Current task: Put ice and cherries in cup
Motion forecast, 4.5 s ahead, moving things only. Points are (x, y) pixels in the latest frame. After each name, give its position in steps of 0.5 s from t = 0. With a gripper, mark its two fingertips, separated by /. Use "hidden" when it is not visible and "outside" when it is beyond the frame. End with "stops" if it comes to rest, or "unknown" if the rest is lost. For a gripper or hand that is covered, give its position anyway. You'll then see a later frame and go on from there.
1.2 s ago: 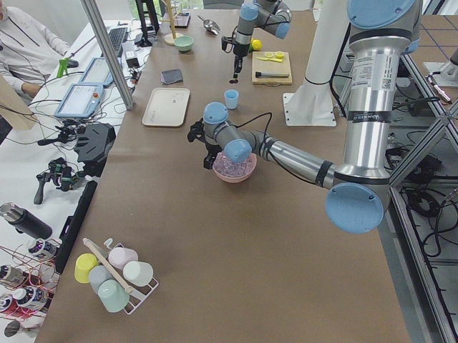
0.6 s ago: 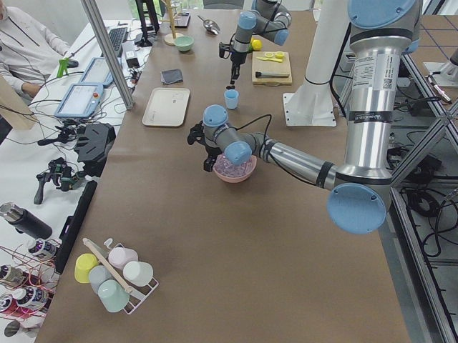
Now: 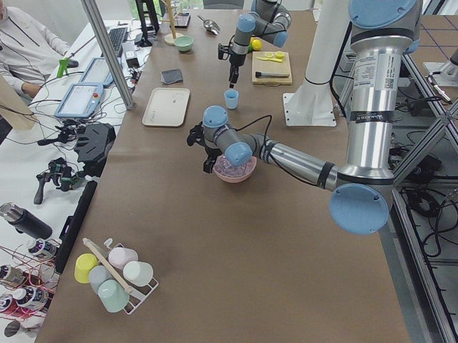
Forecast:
robot's left gripper: (210, 171)/(219, 155) (204, 179)/(214, 162) (195, 209)/(206, 190) (189, 246)/(200, 222) (197, 257)/(207, 232) (197, 257)/(207, 232) (197, 254)/(207, 229) (196, 249)/(205, 224) stops
robot's right gripper: (232, 86)/(231, 80) (229, 70)/(228, 61) (225, 41)/(222, 34) (225, 14)/(220, 7) (234, 3)/outside (238, 3)/outside (238, 6)/outside (236, 8)/(232, 2) stops

